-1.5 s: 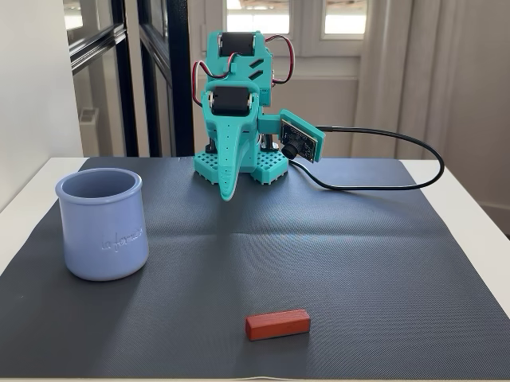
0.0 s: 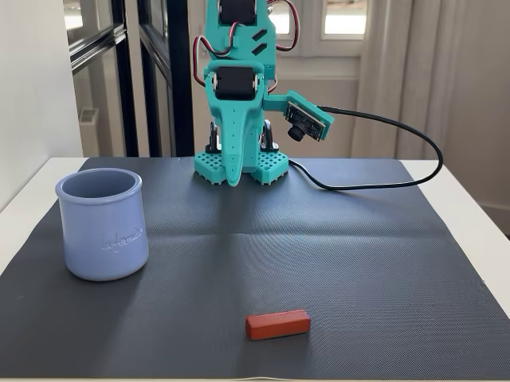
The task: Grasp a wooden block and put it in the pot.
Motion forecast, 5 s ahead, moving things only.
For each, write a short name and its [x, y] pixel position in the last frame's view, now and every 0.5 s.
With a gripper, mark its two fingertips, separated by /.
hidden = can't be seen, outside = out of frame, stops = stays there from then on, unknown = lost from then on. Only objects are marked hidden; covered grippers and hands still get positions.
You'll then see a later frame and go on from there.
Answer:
red wooden block: [277, 325] [277, 325] [277, 325] [277, 325] [277, 325] [277, 325] [277, 325] [277, 324] [264, 309] [210, 251] [156, 193]
gripper: [234, 184]/[234, 184] [253, 191]/[253, 191] [292, 244]/[293, 244] [311, 276]/[311, 276] [314, 277]/[319, 282] [303, 301]/[306, 310] [275, 327]/[273, 338] [276, 327]/[275, 332] [276, 313]/[276, 316] [217, 189]/[214, 187] [134, 149]/[128, 146]

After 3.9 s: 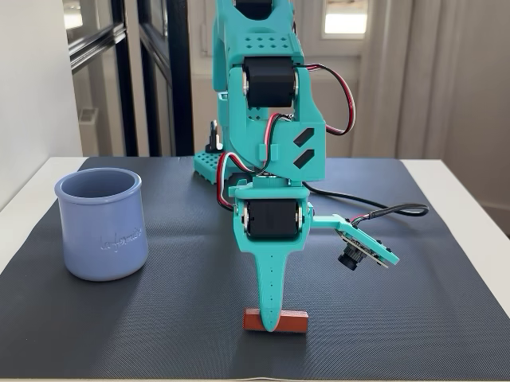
red wooden block: [275, 321] [221, 262] [167, 204] [121, 157] [111, 154] [104, 151] hidden hidden hidden hidden hidden
gripper: [276, 325]/[275, 329] [238, 207]/[235, 206] [140, 150]/[134, 147] [121, 164]/[115, 161] [107, 159]/[100, 156] [105, 158]/[98, 155] [104, 162]/[89, 155] [127, 155]/[126, 154] [221, 129]/[221, 128] [251, 153]/[251, 153] [241, 184]/[241, 184]

